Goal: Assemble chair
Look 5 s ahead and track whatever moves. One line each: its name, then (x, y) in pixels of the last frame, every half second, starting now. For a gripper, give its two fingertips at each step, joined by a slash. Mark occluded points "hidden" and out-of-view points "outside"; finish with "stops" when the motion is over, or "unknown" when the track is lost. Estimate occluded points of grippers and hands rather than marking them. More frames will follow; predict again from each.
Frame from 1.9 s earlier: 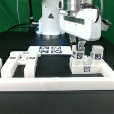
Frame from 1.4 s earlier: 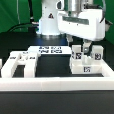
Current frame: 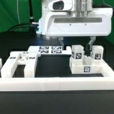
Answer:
gripper: (66, 50)/(86, 49) (71, 50)/(81, 49) (72, 49)/(81, 50) (73, 49)/(80, 50) (74, 49)/(78, 50) (76, 48)/(75, 50) (77, 47)/(77, 50) (74, 47)/(83, 51) (71, 48)/(89, 50) (68, 49)/(88, 50) (73, 49)/(82, 49)

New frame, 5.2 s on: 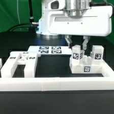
white chair leg: (77, 55) (78, 55) (78, 55) (75, 56) (74, 56) stops
white chair leg: (98, 55) (98, 55) (98, 55) (95, 57) (94, 58) stops
white chair seat: (86, 65) (86, 65) (86, 65) (84, 66) (84, 66) stops
gripper: (73, 48)/(81, 49) (74, 48)/(79, 49) (75, 48)/(77, 50) (73, 48)/(71, 50) (74, 47)/(74, 51) (70, 47)/(79, 50) (65, 46)/(82, 48) (66, 45)/(85, 46) (66, 45)/(84, 47) (60, 48)/(79, 49) (61, 49)/(81, 50)

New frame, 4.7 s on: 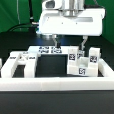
white chair leg: (73, 56) (73, 56) (73, 56) (73, 56) (74, 56) (73, 55) (65, 48) (60, 46) (59, 52) (58, 58) (55, 63)
white chair leg: (94, 58) (94, 58) (94, 58) (94, 58) (94, 58) (94, 56) (88, 50) (84, 47) (82, 53) (81, 58) (76, 64)
white chair seat: (83, 66) (83, 66) (83, 66) (83, 66) (83, 66) (83, 65) (76, 59) (72, 56) (71, 55) (71, 54) (68, 54)
gripper: (60, 48)/(79, 49) (64, 50)/(83, 51) (65, 53)/(84, 54) (64, 59)/(82, 61) (65, 64)/(83, 66) (70, 62)/(77, 64) (66, 57)/(73, 58) (61, 52)/(68, 53) (61, 47)/(68, 47) (58, 46)/(66, 46) (56, 45)/(63, 46)

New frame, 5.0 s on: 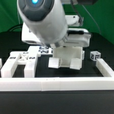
white chair leg: (55, 63) (56, 69) stops
white chair leg: (76, 64) (77, 69) stops
gripper: (56, 45)/(63, 46) (50, 48)/(65, 49) (44, 51)/(62, 53) (43, 55)/(61, 58) (40, 58)/(59, 59) (30, 58)/(51, 58) (18, 61)/(39, 59) (19, 65)/(39, 63) (17, 69)/(37, 67) (18, 71)/(38, 70) (24, 71)/(34, 71)

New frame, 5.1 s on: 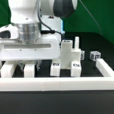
white chair leg: (76, 69) (76, 69) (76, 69) (76, 69) (76, 69) (76, 69) (76, 69) (76, 69) (76, 69) (76, 68) (74, 68)
white chair seat: (66, 55) (66, 55) (66, 55) (66, 55) (66, 55) (66, 55) (66, 55) (66, 55) (66, 55) (66, 55) (65, 54)
white chair back: (20, 64) (18, 50) (28, 34) (41, 29) (51, 26) (59, 30) (63, 30) (69, 32) (68, 33) (67, 34) (65, 37)
gripper: (25, 71)/(34, 71) (23, 57)/(32, 56) (34, 40)/(44, 40) (37, 39)/(46, 38) (62, 31)/(71, 31) (65, 34)/(74, 34) (69, 35)/(78, 35) (75, 37)/(83, 37) (74, 37)/(83, 37) (72, 38)/(81, 38) (71, 41)/(80, 41)

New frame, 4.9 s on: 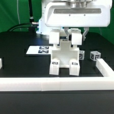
white chair leg: (55, 67) (52, 67) (47, 70) (45, 72) stops
white chair leg: (75, 68) (72, 68) (68, 70) (66, 71) stops
white chair seat: (65, 54) (63, 54) (57, 56) (54, 58) stops
white chair back: (66, 36) (63, 41) (57, 45) (54, 47) stops
gripper: (72, 40)/(81, 40) (69, 46)/(77, 46) (63, 51)/(72, 51) (61, 53)/(70, 52) (56, 53)/(75, 52) (57, 45)/(77, 45) (71, 21)/(92, 21) (84, 24)/(104, 24) (92, 36)/(110, 36) (92, 37)/(109, 37) (92, 41)/(109, 40)

